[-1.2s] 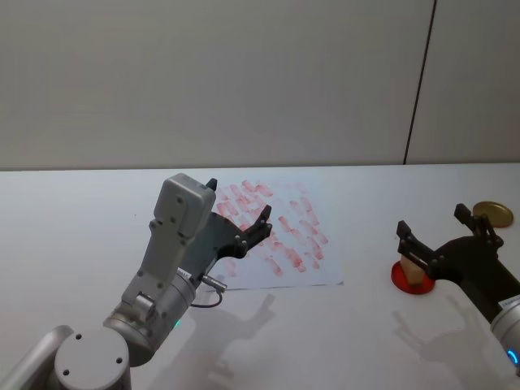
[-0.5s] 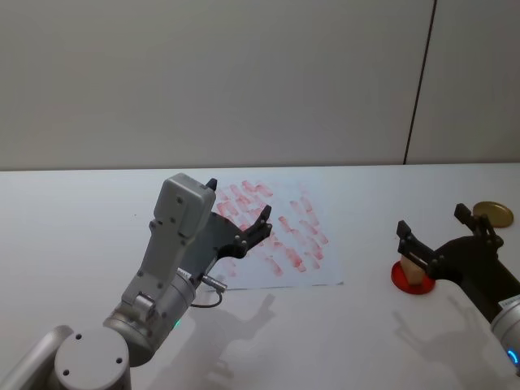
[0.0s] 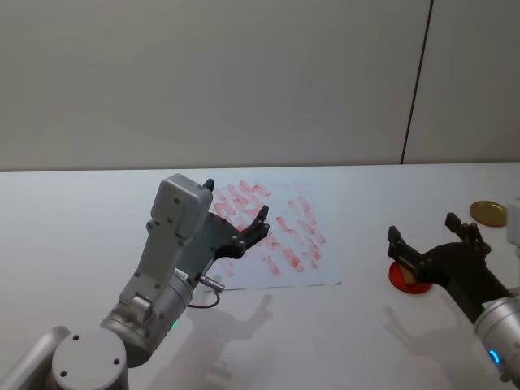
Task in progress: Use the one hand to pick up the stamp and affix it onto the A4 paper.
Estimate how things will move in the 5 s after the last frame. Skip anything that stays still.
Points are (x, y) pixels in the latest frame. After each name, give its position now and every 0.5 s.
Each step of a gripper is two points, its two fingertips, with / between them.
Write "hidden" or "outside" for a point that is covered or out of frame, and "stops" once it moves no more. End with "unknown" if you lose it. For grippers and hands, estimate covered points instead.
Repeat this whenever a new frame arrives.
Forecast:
wooden stamp: (412, 266) (412, 266) (412, 266) (412, 266) (413, 267) (418, 268) (409, 248) (373, 230) (325, 231) (301, 247) (303, 253)
robot's right gripper: (392, 234)/(446, 221) (388, 246)/(441, 242) (382, 252)/(434, 251) (382, 257)/(422, 257) (400, 261)/(417, 261) (410, 264)/(422, 264) (404, 245)/(416, 245) (370, 218)/(382, 217) (312, 228)/(323, 225) (294, 246)/(304, 243) (298, 250)/(308, 248)

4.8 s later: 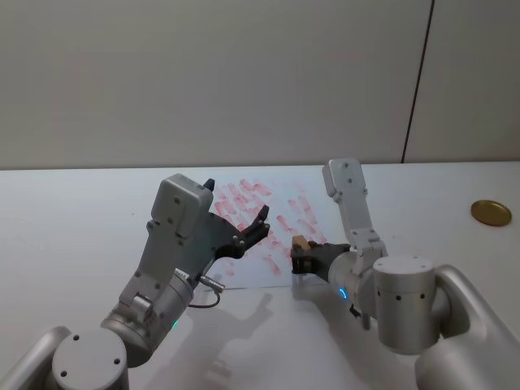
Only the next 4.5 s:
wooden stamp: (301, 253) (305, 254) (304, 258) (304, 252) (322, 228) (365, 210) (407, 234) (430, 263) (427, 271) (428, 272)
robot's right gripper: (296, 249)/(307, 247) (298, 255)/(308, 253) (296, 266)/(306, 264) (296, 257)/(306, 255) (302, 215)/(313, 212) (352, 200)/(364, 198) (409, 241)/(421, 241) (423, 264)/(435, 264) (403, 259)/(433, 261) (392, 242)/(445, 243)

